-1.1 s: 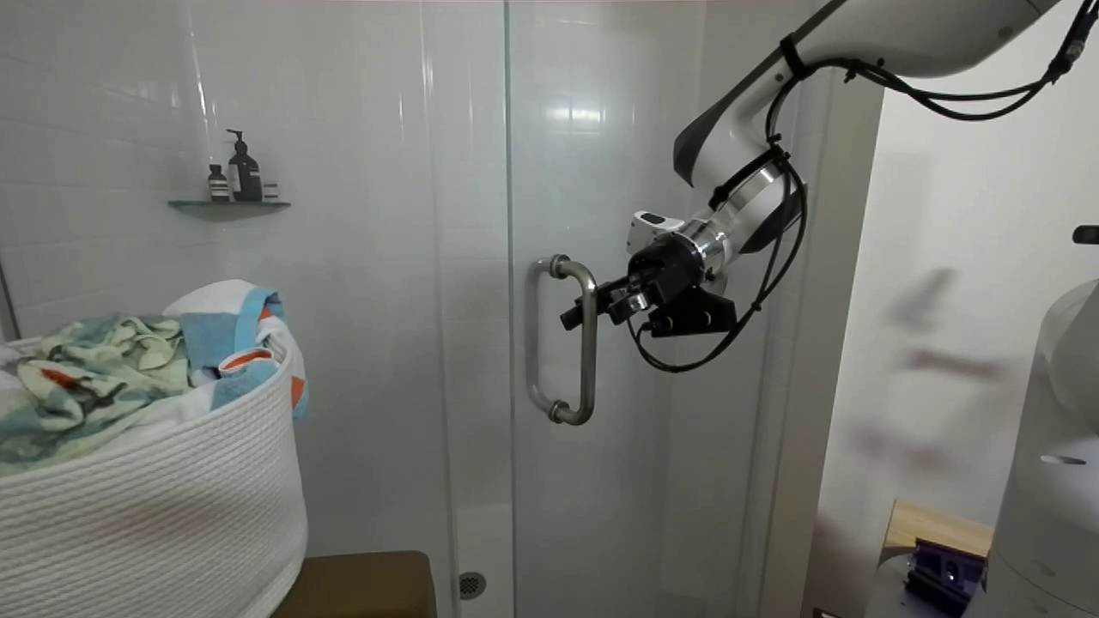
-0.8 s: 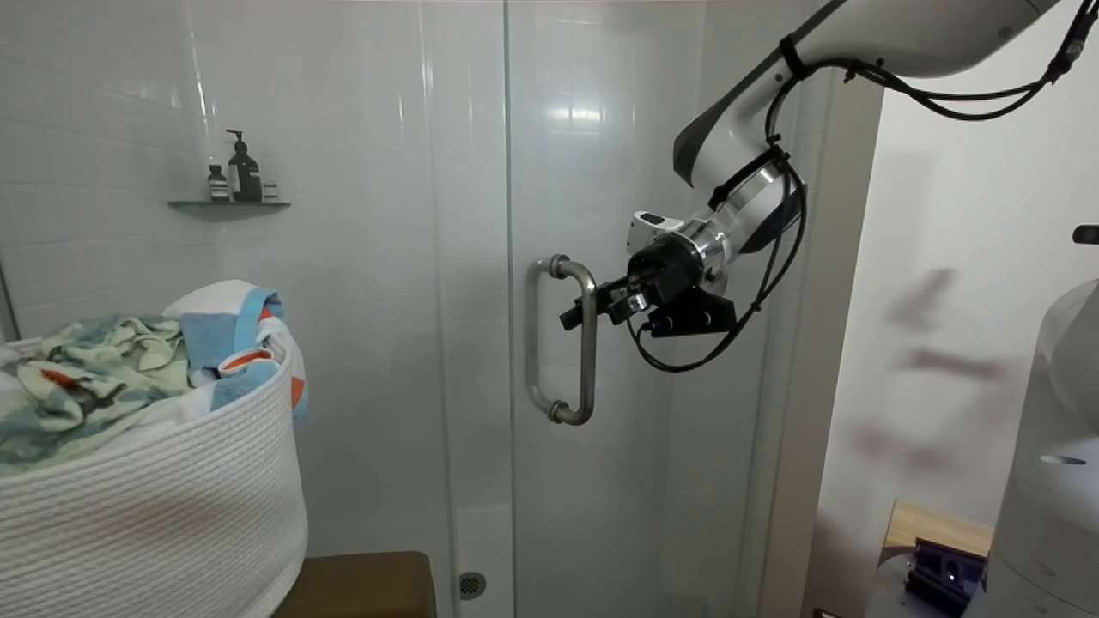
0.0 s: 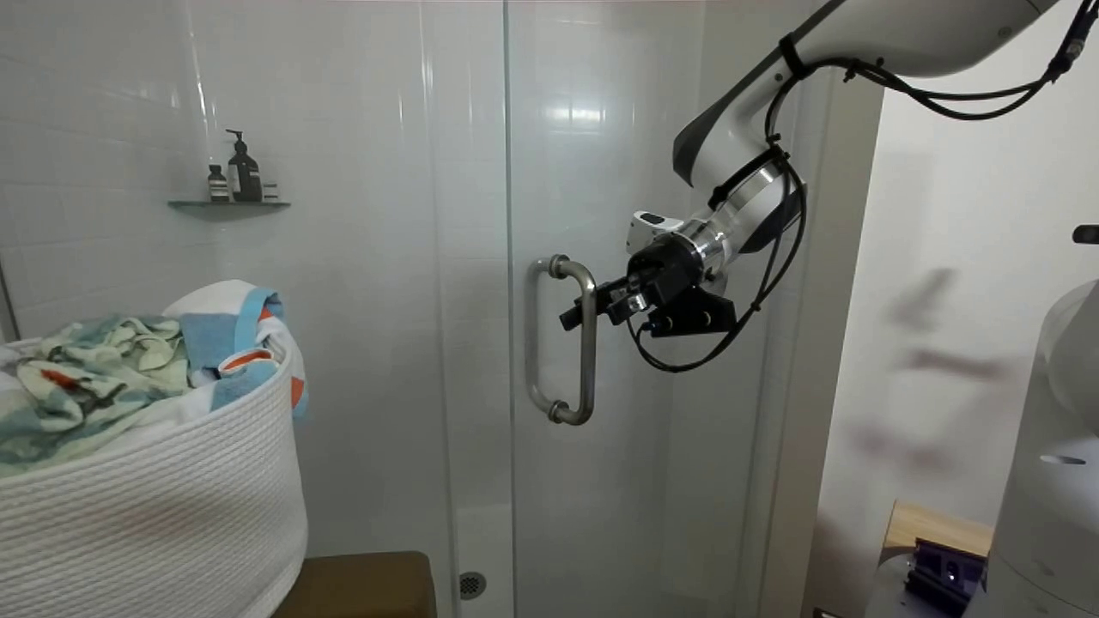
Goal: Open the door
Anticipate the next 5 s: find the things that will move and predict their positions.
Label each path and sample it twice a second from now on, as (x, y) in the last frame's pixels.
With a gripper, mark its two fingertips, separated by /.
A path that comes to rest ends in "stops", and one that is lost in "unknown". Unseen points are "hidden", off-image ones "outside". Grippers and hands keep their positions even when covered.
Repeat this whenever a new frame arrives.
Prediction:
gripper: (567, 327)/(610, 319) (567, 327)/(610, 319) (567, 327)/(610, 319) (567, 328)/(610, 320) (566, 328)/(609, 321) (572, 332)/(609, 327) (581, 328)/(612, 325) (593, 312)/(625, 310) (611, 275)/(651, 270) (620, 255)/(664, 248) (634, 259)/(682, 256)

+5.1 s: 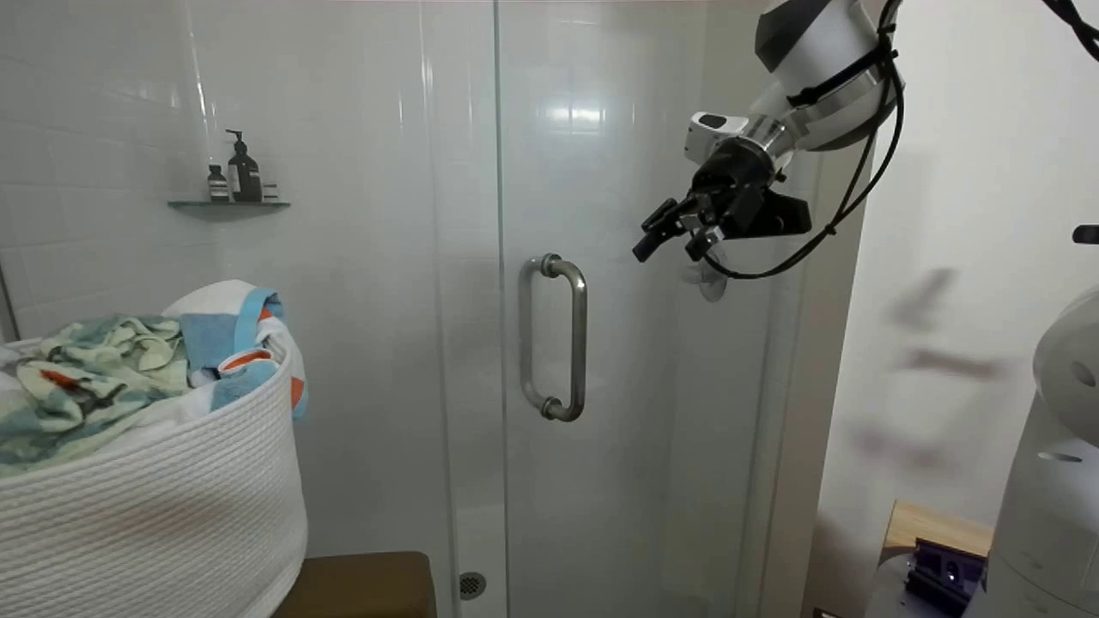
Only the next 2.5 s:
gripper: (641, 260)/(690, 257) (666, 241)/(719, 246) (675, 231)/(728, 246) (670, 234)/(724, 254) stops

